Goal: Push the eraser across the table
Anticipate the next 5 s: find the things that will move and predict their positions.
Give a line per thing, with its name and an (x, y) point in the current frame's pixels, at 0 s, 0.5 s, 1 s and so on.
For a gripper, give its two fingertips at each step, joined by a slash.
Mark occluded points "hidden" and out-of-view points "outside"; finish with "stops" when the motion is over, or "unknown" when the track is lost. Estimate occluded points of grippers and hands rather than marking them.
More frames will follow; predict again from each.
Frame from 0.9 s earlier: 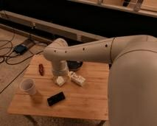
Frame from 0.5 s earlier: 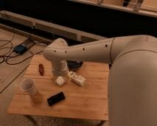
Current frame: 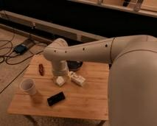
robot's right gripper: (55, 83)/(71, 81) (55, 83)/(71, 81) (55, 83)/(71, 81) (53, 85)/(69, 83) (47, 95)/(62, 91) (45, 101)/(59, 96) (44, 103)/(57, 97) (45, 102)/(58, 96) (47, 101)/(60, 95) (46, 102)/(59, 96) (46, 104)/(59, 97)

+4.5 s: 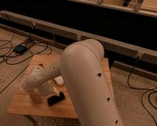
black rectangular eraser: (56, 99) (58, 98) (59, 98) (61, 98) (65, 97) (69, 97) (73, 97) (79, 98) (85, 99) (90, 100) (92, 101)
robot's right gripper: (46, 102)/(59, 96) (46, 104)/(59, 97) (48, 103)/(60, 96) (52, 100)/(64, 94) (56, 98)/(69, 92) (61, 96)/(73, 92) (65, 96)/(77, 92) (71, 95)/(83, 93) (76, 97)/(89, 96) (81, 97)/(95, 97) (85, 97)/(98, 98)

